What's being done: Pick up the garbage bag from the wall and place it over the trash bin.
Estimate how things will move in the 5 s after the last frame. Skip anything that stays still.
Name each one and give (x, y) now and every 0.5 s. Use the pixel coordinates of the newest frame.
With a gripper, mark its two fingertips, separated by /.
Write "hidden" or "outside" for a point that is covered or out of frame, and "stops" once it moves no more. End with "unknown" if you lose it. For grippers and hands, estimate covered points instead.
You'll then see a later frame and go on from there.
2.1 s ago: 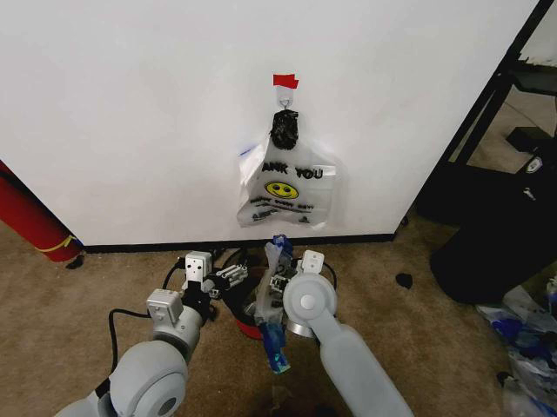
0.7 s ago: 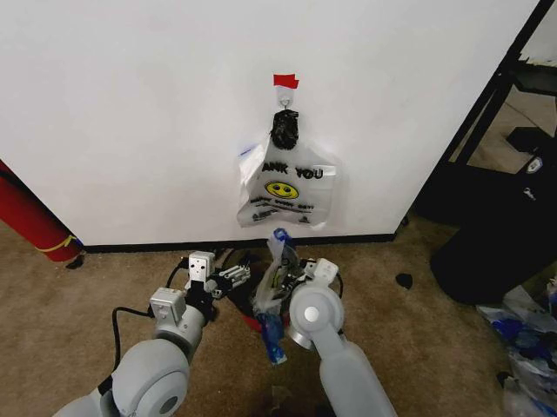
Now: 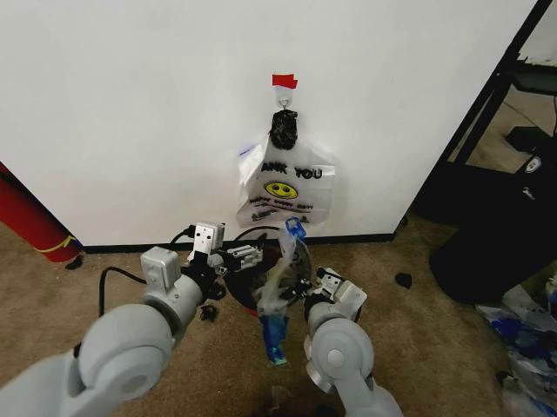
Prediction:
clear smiley garbage bag with blue handles: (282, 285) (283, 289) (284, 289) (286, 288) (287, 286) (283, 279) (280, 273) (278, 267) (276, 259) stops
black and red trash bin: (266, 272) (268, 275) (270, 274) (272, 273) (273, 273) (272, 272) (271, 272) (270, 269) (273, 265) (275, 263) (280, 262)
robot's left gripper: (222, 226)/(261, 234) (261, 227)/(296, 243) (276, 223)/(308, 239) (289, 228)/(314, 242) (295, 239)/(307, 246) (294, 237)/(294, 237) (273, 222)/(273, 222) (253, 215)/(253, 215) (228, 213)/(228, 213) (222, 223)/(226, 223) (209, 221)/(234, 224)
robot's right gripper: (303, 280)/(303, 280) (303, 283)/(303, 283) (307, 282)/(307, 282) (308, 282)/(308, 282) (310, 281)/(309, 281) (309, 284)/(308, 284) (305, 286)/(305, 286) (306, 280)/(306, 280) (310, 273)/(310, 273) (311, 270)/(311, 270) (317, 266)/(317, 266)

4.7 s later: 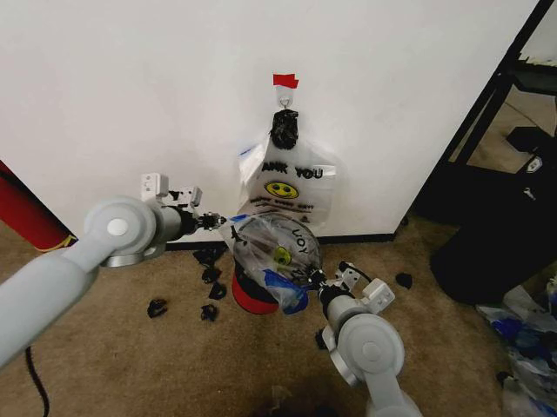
clear smiley garbage bag with blue handles: (275, 257) (280, 257) (284, 256) (284, 255) (283, 255) (292, 250) (296, 248) (291, 249) (292, 252) stops
black and red trash bin: (276, 262) (282, 261) (287, 260) (286, 258) (285, 258) (293, 254) (297, 247) (294, 248) (295, 250) stops
robot's left gripper: (213, 220)/(224, 219) (234, 239)/(267, 246) (262, 258)/(297, 257) (268, 269)/(292, 269) (277, 273)/(282, 273) (280, 278)/(280, 278) (265, 287)/(266, 287) (254, 283)/(254, 283) (249, 285)/(258, 286) (229, 243)/(255, 239) (218, 225)/(247, 218)
robot's right gripper: (312, 270)/(312, 269) (320, 265)/(320, 265) (321, 268)/(321, 268) (320, 265)/(320, 265) (319, 266)/(319, 266) (324, 263)/(324, 263) (332, 259)/(332, 258) (330, 260)/(330, 260) (331, 260)/(330, 260) (340, 262)/(340, 262) (332, 263)/(332, 263)

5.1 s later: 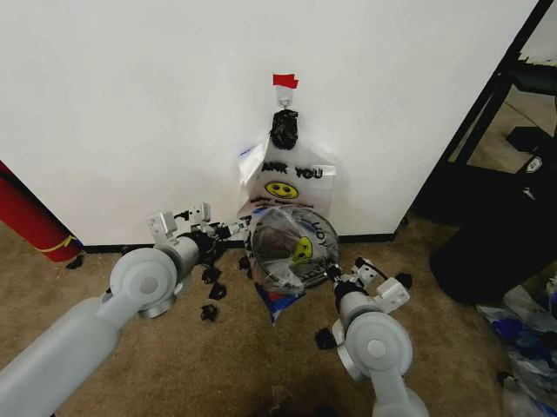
robot's left gripper: (220, 224)/(249, 217) (215, 233)/(242, 225) (217, 246)/(244, 239) (196, 235)/(225, 228) (228, 239)/(250, 240) (275, 244)/(279, 244) (295, 241)/(295, 241) (297, 249)/(297, 249) (287, 257)/(287, 257) (280, 257)/(280, 257) (274, 258)/(274, 258)

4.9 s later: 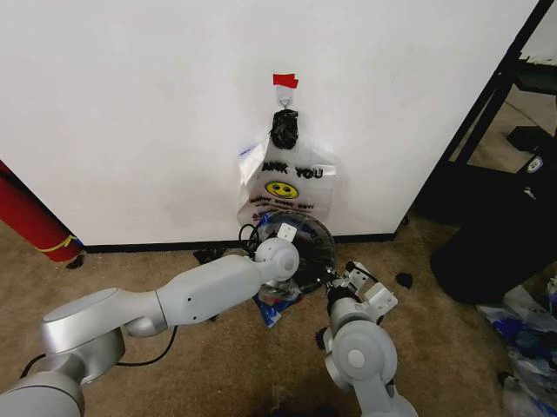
robot's left gripper: (274, 258)/(274, 258) (279, 251)/(279, 251) (299, 264)/(299, 264) (304, 279)/(304, 279) (302, 277)/(302, 277) (302, 277)/(302, 277) (301, 265)/(301, 265) (296, 263)/(296, 263) (305, 247)/(305, 247) (298, 251)/(299, 251) (295, 252)/(296, 252)

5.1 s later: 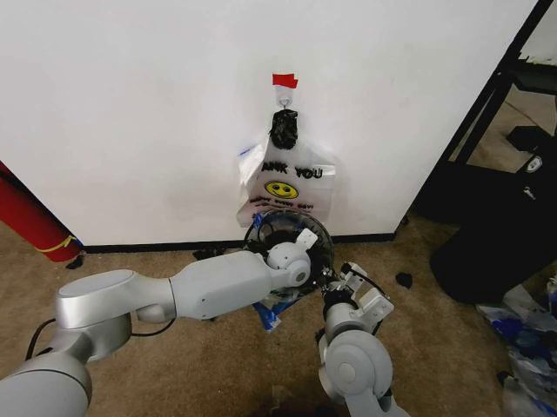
robot's left gripper: (294, 253)/(294, 253) (299, 261)/(299, 261) (299, 277)/(299, 277) (306, 270)/(307, 270) (307, 250)/(308, 250) (270, 243)/(287, 251) (265, 248)/(275, 252) (265, 252)/(275, 256) (262, 246)/(269, 249) (260, 246)/(261, 247) (245, 230)/(245, 231)

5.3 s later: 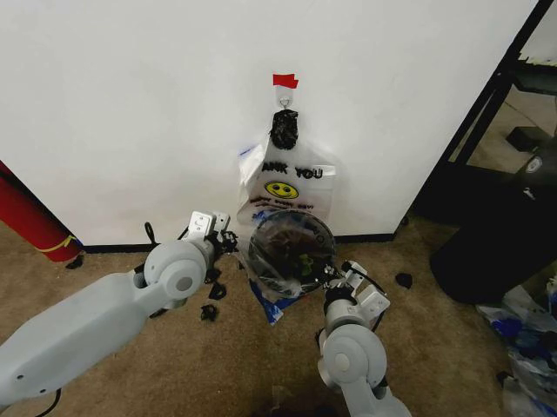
robot's left gripper: (230, 232)/(230, 232) (246, 251)/(246, 251) (221, 240)/(233, 243) (191, 224)/(223, 229) (234, 217)/(259, 208) (244, 218)/(260, 213) (253, 223)/(256, 222) (252, 224)/(252, 224) (251, 230)/(251, 230) (246, 231)/(248, 230) (220, 214)/(237, 210)

